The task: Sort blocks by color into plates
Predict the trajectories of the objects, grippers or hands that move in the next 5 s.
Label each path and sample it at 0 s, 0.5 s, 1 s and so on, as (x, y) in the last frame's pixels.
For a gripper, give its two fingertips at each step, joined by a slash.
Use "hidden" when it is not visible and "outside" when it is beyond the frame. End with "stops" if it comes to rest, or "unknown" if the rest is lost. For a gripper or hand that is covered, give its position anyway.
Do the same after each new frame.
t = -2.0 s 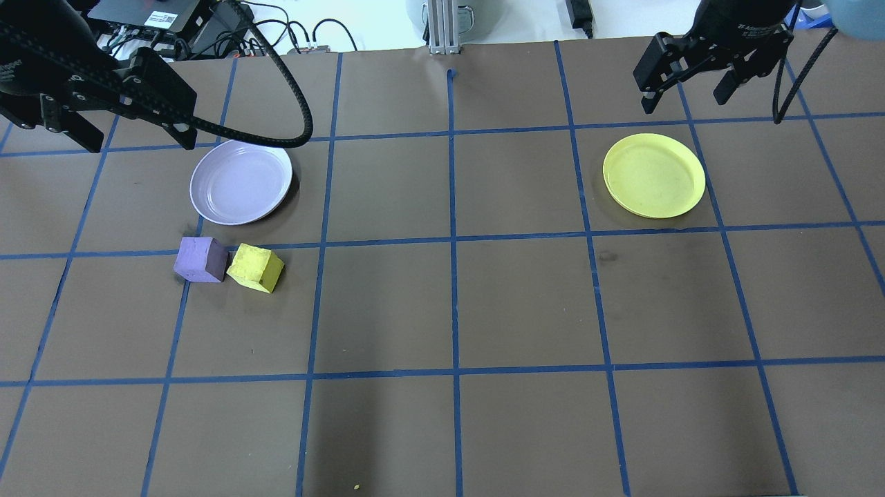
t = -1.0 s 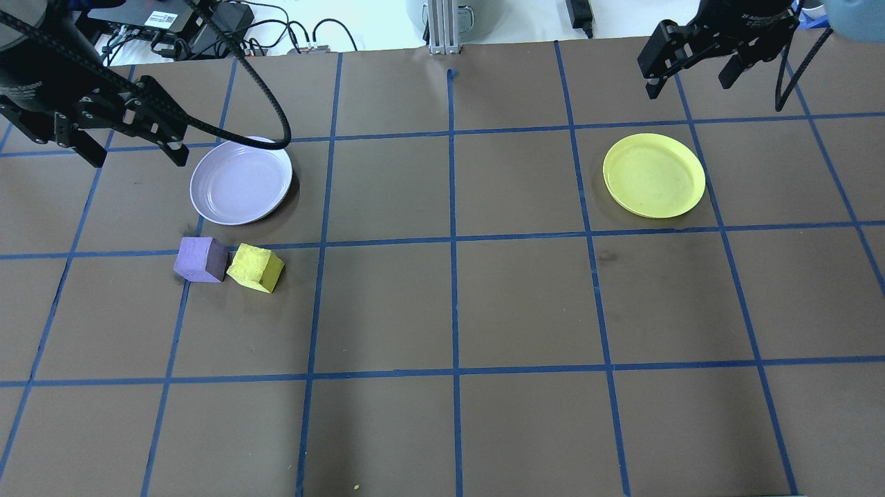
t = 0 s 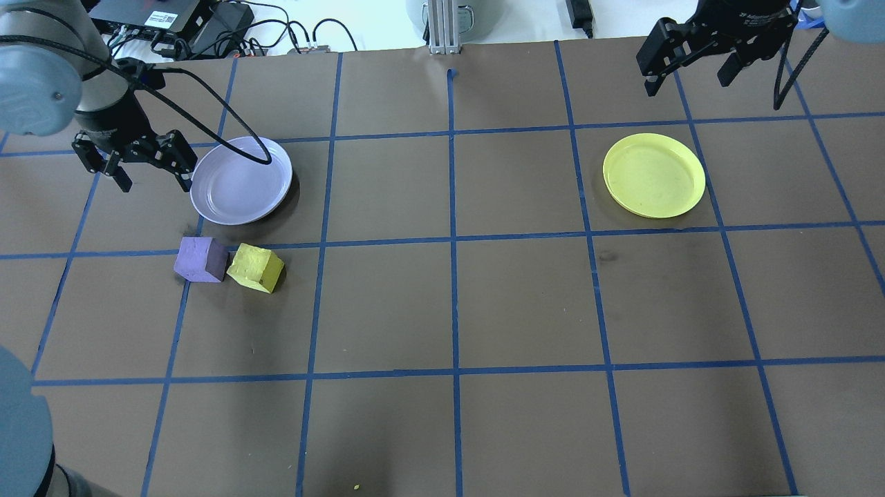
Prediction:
robot's left gripper: (130, 187)/(186, 187) (160, 224)/(212, 225) (161, 234)/(211, 236) (147, 250)/(196, 249) (141, 255)/(192, 253) (134, 238)/(183, 238) (143, 224)/(188, 234) (163, 243)/(204, 255) (168, 245)/(209, 256) (179, 247)/(219, 258) (191, 261)/(210, 265)

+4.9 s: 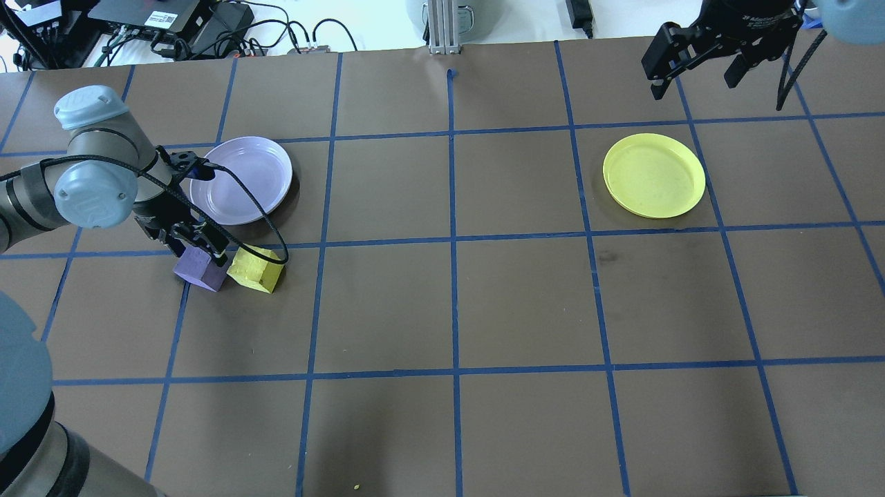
purple block: (202, 266) (193, 264) (179, 256) (166, 211) (193, 187) (220, 174) (234, 173) (235, 169) stops
robot's left gripper: (192, 258)/(214, 264) (192, 266)/(196, 267) (185, 268)/(186, 268) (161, 209)/(164, 209) (207, 182)/(210, 182) (210, 177)/(239, 173) (203, 169)/(249, 163) (200, 155)/(248, 151) (216, 165)/(263, 170) (230, 216)/(269, 231) (230, 242)/(273, 249)
robot's right gripper: (658, 93)/(727, 83) (658, 93)/(727, 83) (657, 94)/(727, 84) (657, 95)/(726, 85) (657, 95)/(726, 85) (657, 95)/(726, 85) (657, 95)/(726, 85) (657, 95)/(727, 85) (657, 95)/(726, 85) (655, 107)/(724, 98) (655, 114)/(724, 105)

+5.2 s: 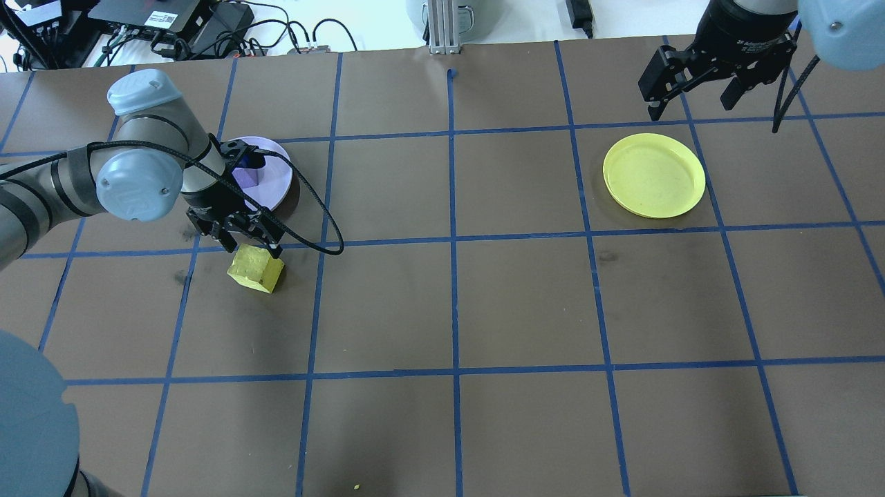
yellow block: (256, 268) (256, 268) (260, 270) (264, 264) (381, 245) (477, 259) (511, 274) (516, 281) stops
robot's left gripper: (233, 249)/(276, 255) (242, 265)/(281, 270) (264, 279)/(264, 279) (265, 270)/(265, 270) (381, 248)/(381, 248) (496, 270)/(496, 270) (519, 283)/(520, 283) (494, 290)/(539, 284) (498, 275)/(549, 268) (498, 253)/(550, 244) (432, 203)/(485, 194)

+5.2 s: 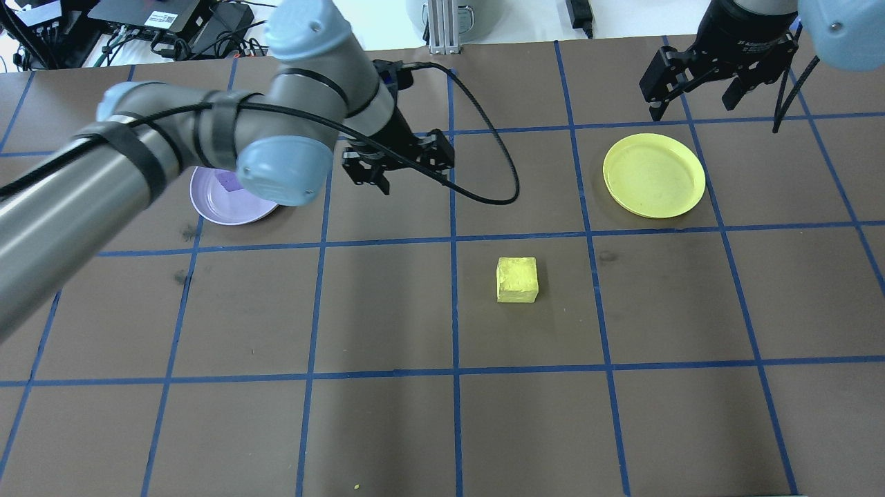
robot's left gripper: (391, 191)/(444, 182) (266, 184)/(324, 177) (197, 143)/(268, 137) (168, 127)/(247, 120) (158, 125)/(238, 119) (152, 124)/(234, 118) (144, 120)/(228, 114) stops
robot's right gripper: (656, 115)/(725, 105) (656, 108)/(725, 98) (625, 123)/(690, 113) (594, 138)/(656, 129) (572, 146)/(632, 135) (549, 166)/(605, 157) (526, 205)/(582, 199) (512, 244)/(567, 239) (495, 270)/(549, 263) (495, 284)/(549, 277) (494, 284)/(542, 278)

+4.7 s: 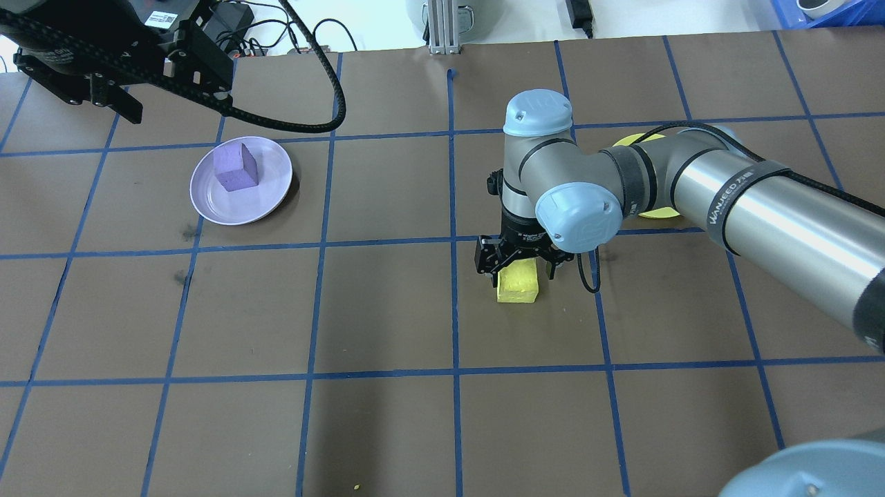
yellow block: (517, 279) (517, 279) (518, 278) (516, 243) (551, 180) (617, 135) (639, 138) (648, 154) stops
robot's right gripper: (494, 284)/(547, 277) (507, 287)/(528, 284) (517, 283)/(517, 283) (514, 249)/(514, 249) (544, 181)/(544, 181) (619, 135)/(619, 135) (641, 140)/(641, 140) (643, 158)/(652, 155) (633, 164)/(676, 149) (638, 149)/(683, 133) (645, 126)/(699, 116)

